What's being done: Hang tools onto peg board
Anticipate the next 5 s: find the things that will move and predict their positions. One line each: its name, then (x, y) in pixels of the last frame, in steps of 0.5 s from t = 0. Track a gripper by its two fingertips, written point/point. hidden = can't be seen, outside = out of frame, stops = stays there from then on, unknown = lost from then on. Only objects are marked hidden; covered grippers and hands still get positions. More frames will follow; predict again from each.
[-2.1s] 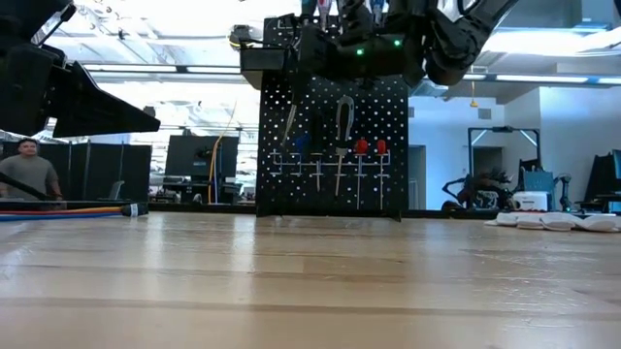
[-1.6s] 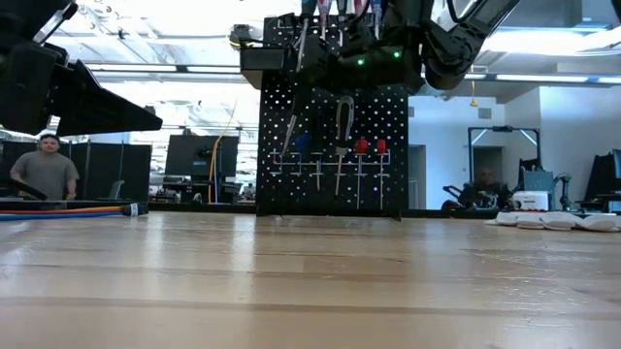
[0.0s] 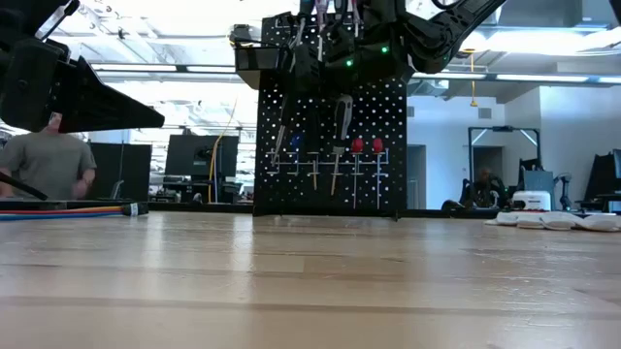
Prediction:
large black-handled screwdriver: (285, 115) (285, 119) (284, 121) (286, 129) (287, 138) (287, 138) (287, 138) (287, 138) (286, 136) (288, 114) (288, 118)
robot's left gripper: (158, 116)/(164, 121) (158, 116)/(164, 121) (158, 116)/(165, 120) (158, 116)/(164, 121) (204, 119)/(206, 138) (291, 59)/(302, 74) (293, 90)/(302, 107) (302, 116)/(309, 134) (307, 106)/(312, 114) (300, 72)/(309, 75) (294, 82)/(304, 83)
robot's right gripper: (287, 88)/(295, 92) (287, 93)/(298, 97) (284, 84)/(295, 89) (284, 84)/(294, 86) (323, 61)/(327, 62) (403, 86)/(399, 86) (394, 101)/(390, 97) (391, 102)/(388, 99) (394, 98)/(390, 95) stops

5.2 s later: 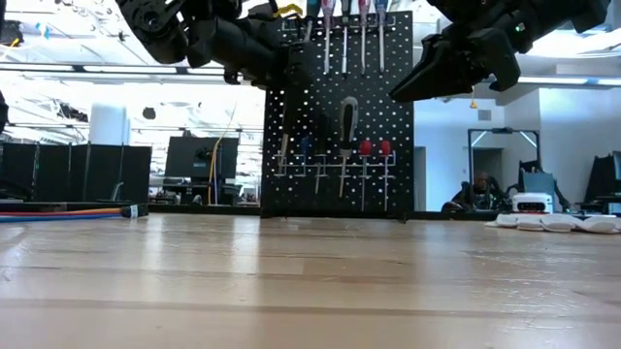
large black-handled screwdriver: (288, 119) (292, 122) (293, 129) (293, 137) (293, 145) stops
black pegboard with tools: (339, 116) (346, 117) (347, 117) stops
robot's left gripper: (294, 83)/(304, 82) (292, 93)/(302, 92) (287, 102)/(303, 101) (299, 89)/(314, 93) (290, 106)/(304, 112) (294, 113)/(306, 119) (297, 110)/(305, 114) (305, 104)/(310, 106) (312, 92)/(317, 95) (295, 135)/(298, 141) (245, 138)/(248, 145)
robot's right gripper: (394, 98)/(390, 95) (394, 98)/(390, 95) (394, 98)/(390, 95) (394, 98)/(391, 96) (390, 103)/(388, 101) (390, 103)/(388, 101) (391, 103)/(388, 101) (391, 103)/(388, 101) (364, 78)/(367, 79) (324, 78)/(334, 78) (304, 105)/(318, 103)

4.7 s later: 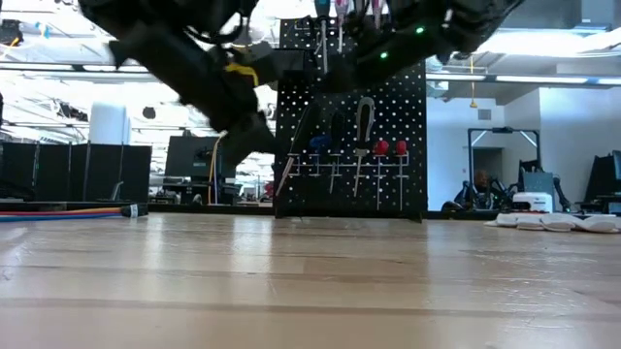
large black-handled screwdriver: (298, 145) (299, 143) (303, 131) (309, 116) (308, 111) (308, 120) (306, 122) (302, 124) (303, 126) (305, 130) (305, 133)
robot's left gripper: (277, 143)/(280, 150) (234, 124)/(238, 131) (233, 122)/(237, 129) (233, 122)/(237, 129) (234, 121)/(238, 128) (235, 120)/(239, 127) (235, 120)/(240, 126) (235, 120)/(240, 126) (235, 121)/(240, 127) (230, 130)/(235, 137) (230, 130)/(235, 137)
robot's right gripper: (314, 89)/(328, 86) (299, 113)/(311, 111) (305, 96)/(312, 96) (312, 84)/(317, 85) (310, 79)/(315, 81) (313, 87)/(317, 89) (309, 96)/(314, 97) (305, 96)/(310, 97) (310, 94)/(315, 95) (317, 100)/(321, 101) (326, 107)/(329, 107)

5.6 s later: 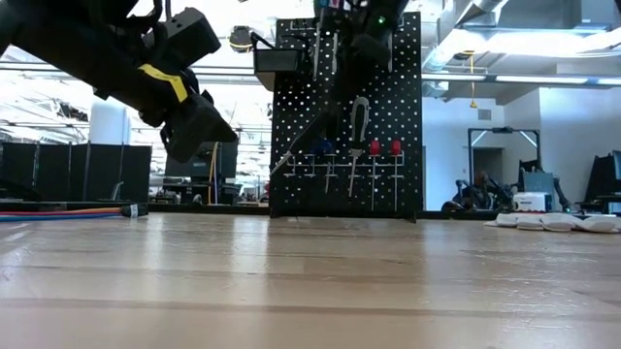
large black-handled screwdriver: (306, 137) (306, 137) (306, 137) (305, 137) (303, 136) (303, 129) (306, 123) (306, 120) (306, 117) (305, 117) (303, 123)
robot's right gripper: (337, 100)/(333, 97) (347, 102)/(347, 93) (321, 104)/(343, 103) (319, 119)/(337, 120) (307, 115)/(320, 117) (310, 105)/(320, 106) (319, 84)/(327, 85) (310, 92)/(317, 94) (314, 82)/(320, 84) (315, 76)/(321, 79) (313, 83)/(318, 86)

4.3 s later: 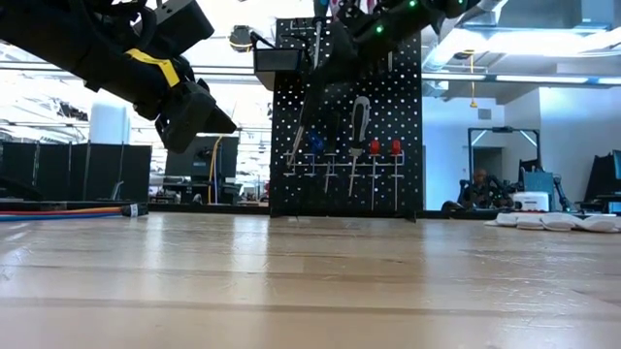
large black-handled screwdriver: (306, 115) (305, 120) (301, 126) (298, 133) (294, 138) (291, 143) (293, 141) (292, 143) (292, 149) stops
robot's left gripper: (229, 122)/(235, 128) (229, 122)/(235, 128) (229, 121)/(235, 128) (230, 121)/(235, 127) (229, 122)/(235, 128) (229, 122)/(235, 128) (229, 121)/(234, 127) (256, 139)/(259, 143) (309, 125)/(310, 126) (276, 136)/(276, 137) (280, 148)/(280, 149)
robot's right gripper: (317, 81)/(322, 83) (313, 79)/(318, 82) (314, 76)/(319, 79) (309, 86)/(314, 89) (298, 101)/(303, 103) (300, 102)/(309, 106) (329, 69)/(333, 75) (420, 49)/(419, 60) (442, 114)/(444, 119) (420, 172)/(421, 173) (397, 192)/(397, 192)

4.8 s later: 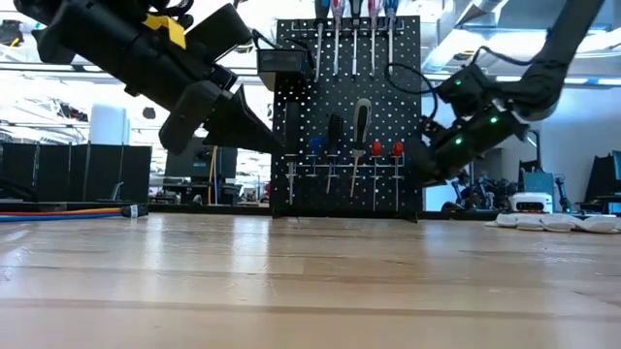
robot's left gripper: (280, 148)/(280, 149) (280, 148)/(280, 149) (280, 148)/(280, 149) (280, 148)/(280, 149) (286, 118)/(286, 118) (206, 55)/(206, 54) (173, 65)/(173, 65) (181, 71)/(181, 71) (177, 122)/(177, 122) (153, 98)/(153, 98) (148, 82)/(148, 82)
robot's right gripper: (402, 189)/(402, 189) (400, 199)/(400, 199) (400, 195)/(400, 195) (415, 192)/(416, 192) (433, 145)/(433, 145) (523, 58)/(522, 59) (574, 34)/(572, 36) (552, 31)/(550, 32) (535, 59)/(534, 60) stops

